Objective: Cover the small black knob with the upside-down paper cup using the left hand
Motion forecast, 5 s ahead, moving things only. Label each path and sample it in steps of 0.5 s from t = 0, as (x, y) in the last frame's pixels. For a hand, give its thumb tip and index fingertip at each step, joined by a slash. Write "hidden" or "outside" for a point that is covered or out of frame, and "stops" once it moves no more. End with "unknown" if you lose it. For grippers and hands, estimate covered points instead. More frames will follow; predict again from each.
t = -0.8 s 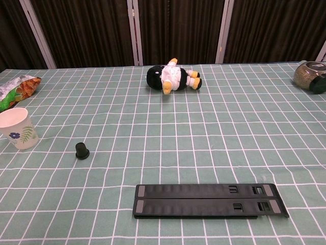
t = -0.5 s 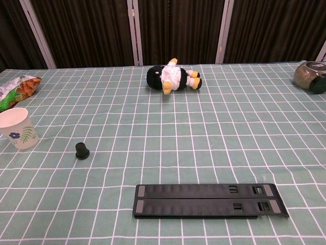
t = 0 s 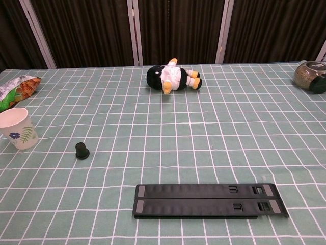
floral paper cup: (18, 128) (18, 128) (18, 129) (17, 127) (13, 117) (17, 109) (21, 122) (47, 125) stops
left robot hand: outside outside (29, 138)/(32, 107) (30, 133)/(35, 108) (25, 124)/(33, 101) (22, 126)/(39, 107) (25, 143)/(67, 105) (21, 132)/(42, 81) (28, 126)/(38, 79) (40, 136)/(51, 97) (46, 134)/(54, 112)

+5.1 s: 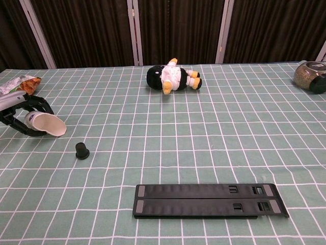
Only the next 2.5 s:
floral paper cup: (45, 124) (44, 107) (59, 110) (72, 129) (79, 142) (82, 145)
left robot hand: (46, 133)/(53, 115) (39, 120)/(53, 102) (49, 120)/(72, 108) (63, 134)/(88, 126) (61, 140)/(105, 123) (37, 127)/(76, 81)

